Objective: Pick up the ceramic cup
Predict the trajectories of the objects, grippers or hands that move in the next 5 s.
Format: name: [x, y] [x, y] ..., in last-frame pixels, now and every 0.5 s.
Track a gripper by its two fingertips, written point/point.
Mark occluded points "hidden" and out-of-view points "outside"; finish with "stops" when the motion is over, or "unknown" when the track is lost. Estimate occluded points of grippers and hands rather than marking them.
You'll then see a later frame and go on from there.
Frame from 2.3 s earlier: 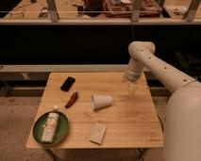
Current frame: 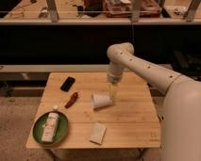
robot's right gripper: [111, 98]/[106, 82] [102, 93]/[102, 83] [99, 97]/[100, 86] [101, 99]/[99, 81] [102, 104]/[97, 86] [103, 106]/[98, 89] [103, 106]/[98, 89] [102, 105]/[98, 88] [101, 107]/[97, 90] [100, 108]/[95, 91] [99, 108]/[94, 92]

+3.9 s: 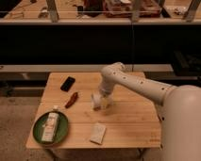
robot's right gripper: [101, 106]/[97, 90] [100, 108]/[96, 91] [99, 108]/[94, 92] [99, 108]/[94, 92] [98, 108]/[94, 93] [98, 109]/[94, 94] [98, 108]/[96, 97] [98, 103]/[97, 101] stops

